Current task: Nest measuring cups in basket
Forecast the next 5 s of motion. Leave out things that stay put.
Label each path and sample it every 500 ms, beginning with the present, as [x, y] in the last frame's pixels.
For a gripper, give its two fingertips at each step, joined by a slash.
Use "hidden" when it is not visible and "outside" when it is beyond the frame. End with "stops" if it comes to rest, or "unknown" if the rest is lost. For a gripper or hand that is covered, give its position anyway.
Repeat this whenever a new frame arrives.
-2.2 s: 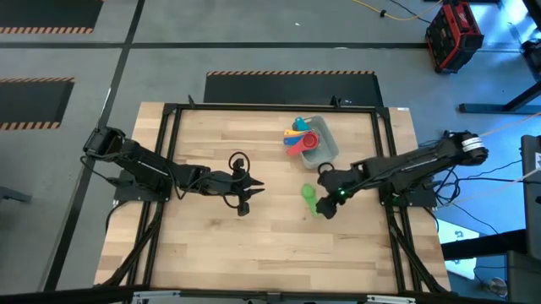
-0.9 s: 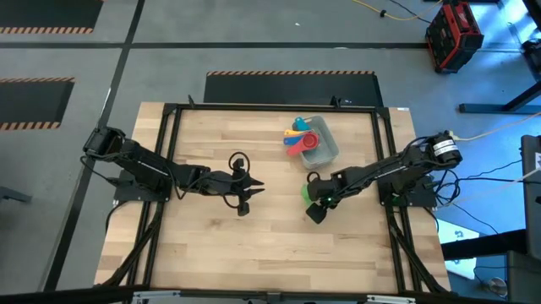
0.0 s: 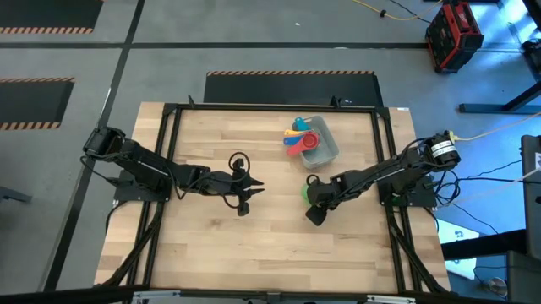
green measuring cup: [309, 198] [304, 203] [305, 207] [305, 207] [305, 207] [305, 207] [305, 207] [305, 207] [310, 214] [316, 228] [320, 240]

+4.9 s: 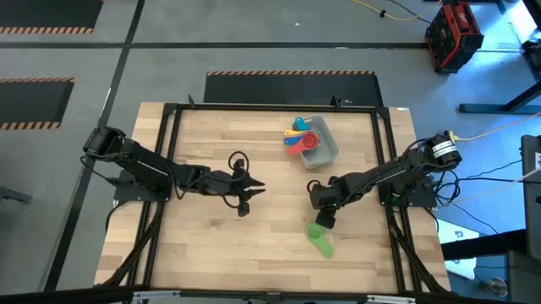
green measuring cup: [320, 240] [320, 240] [320, 240] [320, 240] [320, 240] [320, 240] [320, 240] [321, 239] [322, 234] [318, 207] [311, 163]
robot's right gripper: [323, 211]/[324, 207] [319, 217]/[320, 214] [318, 224]/[319, 219] [314, 228]/[316, 220] [314, 228]/[316, 220] [315, 230]/[316, 223] [316, 229]/[317, 223] [316, 230]/[317, 224] [316, 227]/[316, 227] [311, 203]/[311, 202] [304, 141]/[304, 140]

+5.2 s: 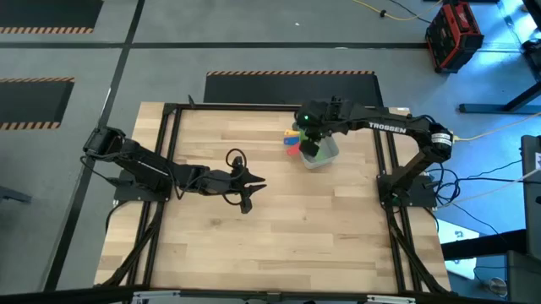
robot's right gripper: [308, 133]/[308, 133] [308, 137]/[308, 136] [307, 137]/[307, 137] [312, 139]/[312, 139] [315, 139]/[315, 139] [314, 140]/[314, 140] [312, 140]/[315, 139] [312, 139]/[317, 137] [313, 134]/[318, 131] [295, 154]/[297, 149] [294, 161]/[295, 156]

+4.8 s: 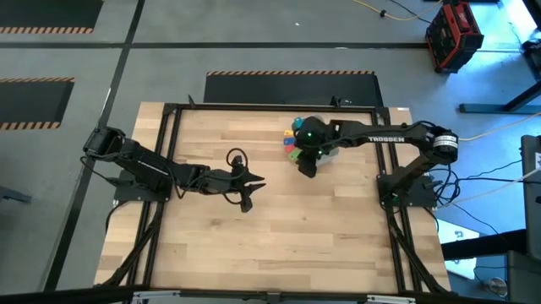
robot's left gripper: [265, 180]/[266, 184] [285, 171]/[286, 175] [301, 170]/[302, 174] [294, 164]/[295, 168] [292, 157]/[293, 160] [290, 150]/[291, 153] [290, 151]/[292, 154] [291, 148]/[292, 151] [295, 162]/[296, 165] [288, 149]/[290, 152] [289, 148]/[290, 151]
robot's right gripper: [296, 164]/[298, 159] [301, 142]/[302, 136] [311, 114]/[313, 109] [307, 119]/[309, 114] [306, 122]/[308, 117] [307, 124]/[309, 119] stops

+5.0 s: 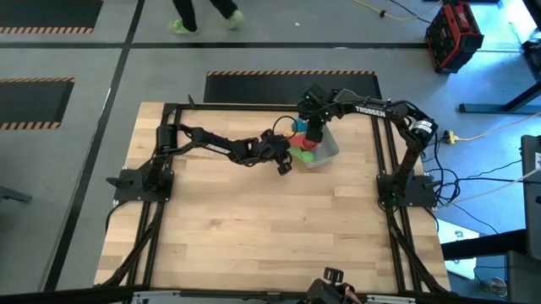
teal measuring cup: [304, 133] [306, 136] [307, 139] [307, 141] [307, 141] [307, 141] hidden hidden hidden hidden [308, 145]
robot's left gripper: [289, 148]/[290, 151] [291, 147]/[293, 150] [292, 147]/[294, 150] [293, 148]/[294, 151] [293, 152]/[294, 155] [293, 154]/[295, 157] [293, 154]/[295, 157] [293, 154]/[295, 157] [293, 154]/[295, 157] [296, 155]/[297, 158] [297, 157]/[299, 161]
robot's right gripper: [309, 127]/[310, 122] [311, 130]/[311, 125] [316, 137]/[316, 132] [318, 127]/[318, 122] [315, 146]/[316, 141] [320, 153]/[320, 148] [319, 155]/[320, 149] [318, 156]/[318, 151] [317, 153]/[317, 153] [314, 148]/[314, 148] [312, 140]/[312, 140]

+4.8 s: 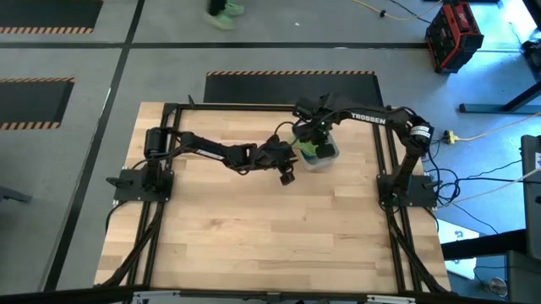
robot's left gripper: [297, 156]/[298, 159] [297, 158]/[299, 161] [297, 158]/[299, 161] [297, 158]/[299, 161] [291, 147]/[292, 151] [246, 140]/[247, 145] [217, 150]/[217, 154] [208, 154]/[209, 158] [213, 160]/[214, 164] stops
robot's right gripper: [314, 144]/[313, 143] [312, 142]/[311, 140] [311, 140]/[309, 137] [311, 141]/[308, 135] [311, 135]/[309, 129] [330, 137]/[330, 131] [343, 148]/[344, 141] [354, 155]/[354, 148] [376, 154]/[376, 147] [385, 162]/[383, 154] [355, 168]/[353, 161]

